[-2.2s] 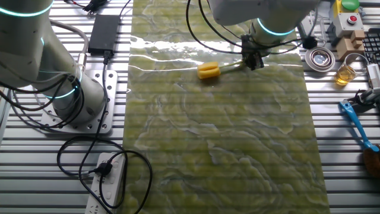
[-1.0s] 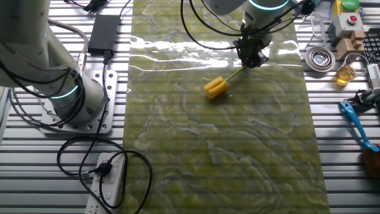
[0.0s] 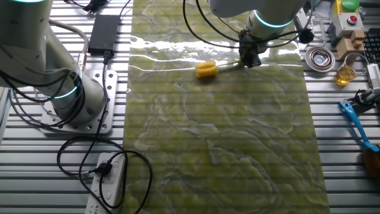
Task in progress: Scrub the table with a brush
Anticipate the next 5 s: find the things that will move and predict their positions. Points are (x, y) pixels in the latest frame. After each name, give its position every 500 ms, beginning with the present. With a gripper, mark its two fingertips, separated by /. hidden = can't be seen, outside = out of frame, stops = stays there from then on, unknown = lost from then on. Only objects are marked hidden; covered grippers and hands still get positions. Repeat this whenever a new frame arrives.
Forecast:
yellow sponge brush: (215, 67) (213, 59) (213, 56) (213, 56) (215, 66) (217, 76) (216, 79) (215, 70) (214, 60) (214, 57) (215, 68)
gripper: (242, 61)/(242, 62) (241, 55)/(241, 56) (241, 52)/(241, 53) (241, 54)/(241, 55) (242, 60)/(242, 61) (243, 67)/(243, 68) (242, 69)/(243, 69) (242, 61)/(242, 62) (241, 51)/(241, 51) (241, 52)/(241, 53) (242, 61)/(243, 61)

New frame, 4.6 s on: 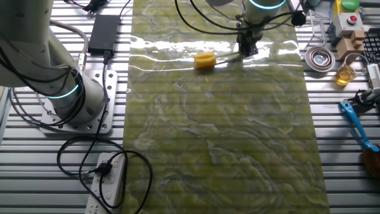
yellow sponge brush: (214, 58) (216, 70) (215, 67) (213, 59) (211, 57) (212, 63) (214, 75) (217, 86) (223, 82) (230, 78) (236, 74)
gripper: (241, 54)/(242, 55) (243, 62)/(243, 63) (242, 61)/(242, 62) (240, 52)/(240, 53) (239, 51)/(239, 52) (240, 58)/(240, 59) (241, 66)/(241, 66) (241, 73)/(242, 73) (248, 69)/(249, 70) (257, 57)/(258, 58) (256, 56)/(257, 57)

